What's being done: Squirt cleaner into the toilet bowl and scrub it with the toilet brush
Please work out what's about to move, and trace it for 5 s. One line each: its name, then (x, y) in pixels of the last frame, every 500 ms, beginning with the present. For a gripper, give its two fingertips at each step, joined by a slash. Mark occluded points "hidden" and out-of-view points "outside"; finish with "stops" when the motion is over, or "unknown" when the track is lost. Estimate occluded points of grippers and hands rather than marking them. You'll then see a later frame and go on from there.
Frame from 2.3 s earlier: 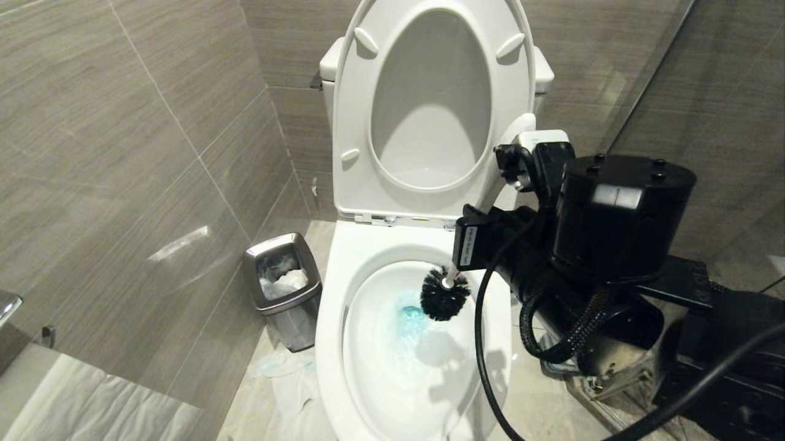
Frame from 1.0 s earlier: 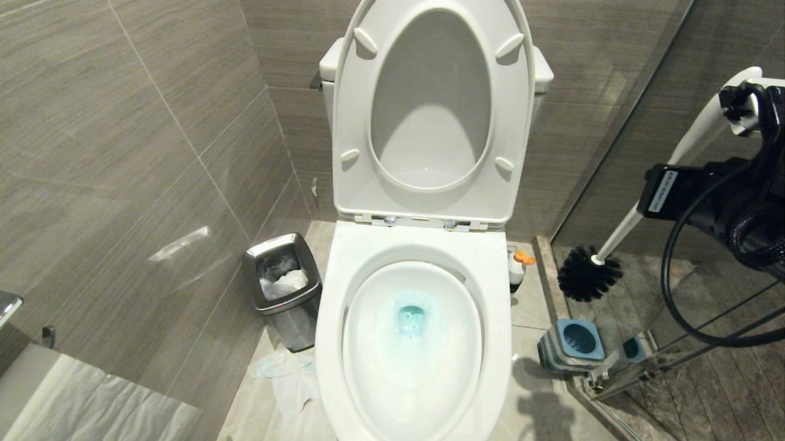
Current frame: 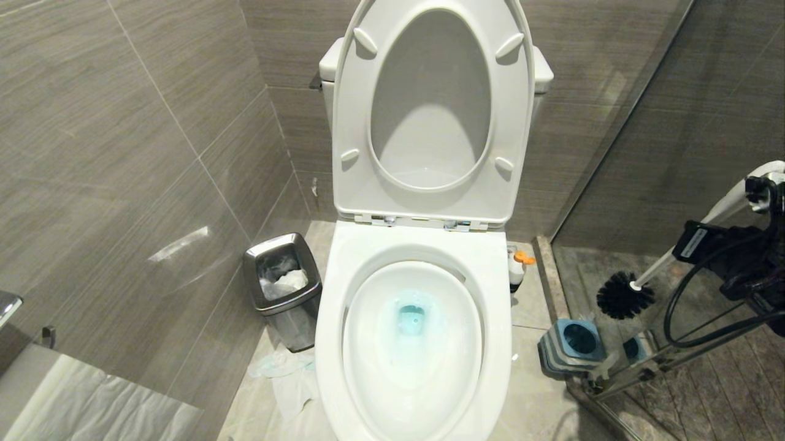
toilet brush with white handle and black bristles: (687, 240) (679, 255) (680, 263) (654, 275) (629, 290) (616, 300) stops
robot's right gripper: (691, 225)/(701, 227) (682, 239)/(692, 241) (688, 244)/(698, 246) (662, 258)/(671, 260) (634, 273)/(642, 275) (622, 284)/(629, 285) (617, 292)/(624, 294) stops

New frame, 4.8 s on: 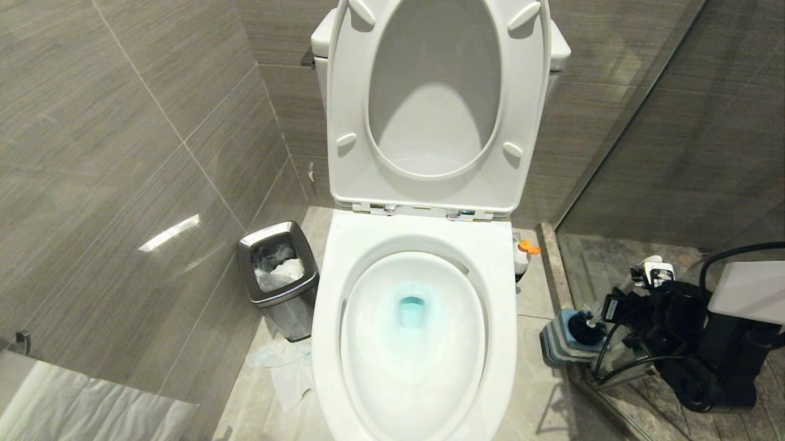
robot's right gripper: (618, 293)/(626, 294) (607, 289)/(636, 292) (606, 301)/(651, 306) (625, 319)/(681, 329) (662, 305)/(713, 319) (712, 305)/(713, 306) (767, 288)/(769, 288) outside outside outside outside

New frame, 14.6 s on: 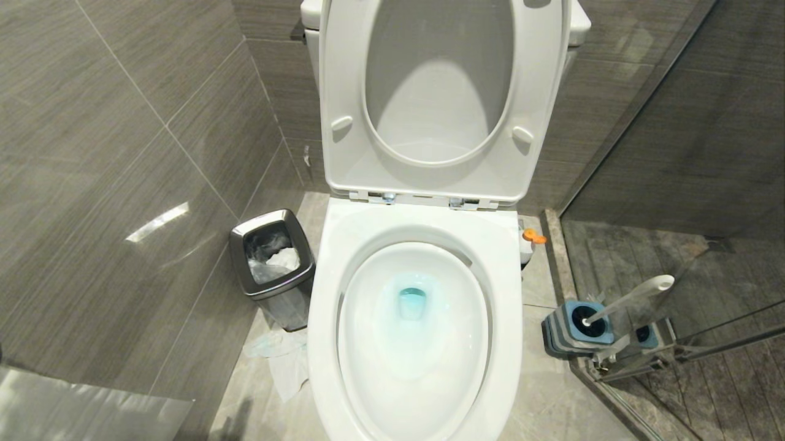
robot's left gripper: outside outside (102, 70)/(104, 69) (147, 12)/(149, 12) outside outside (267, 7)/(268, 7) outside outside outside outside

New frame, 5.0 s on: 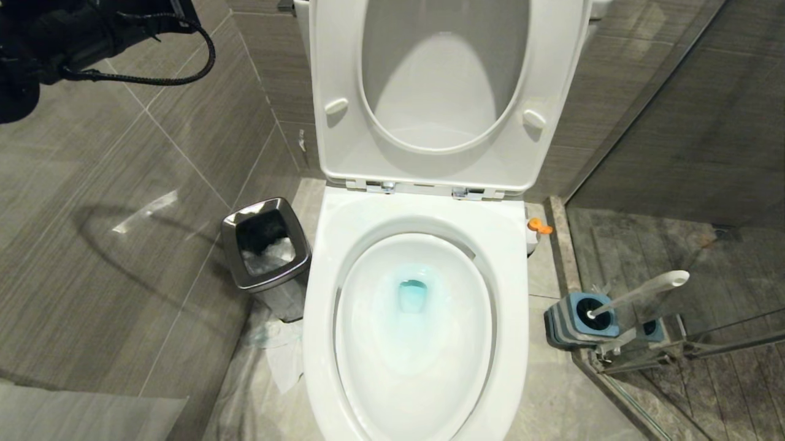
toilet brush with white handle and black bristles: (632, 300) (637, 297) (642, 294) (646, 292) (646, 292) (646, 292) (650, 290) (655, 289) stops

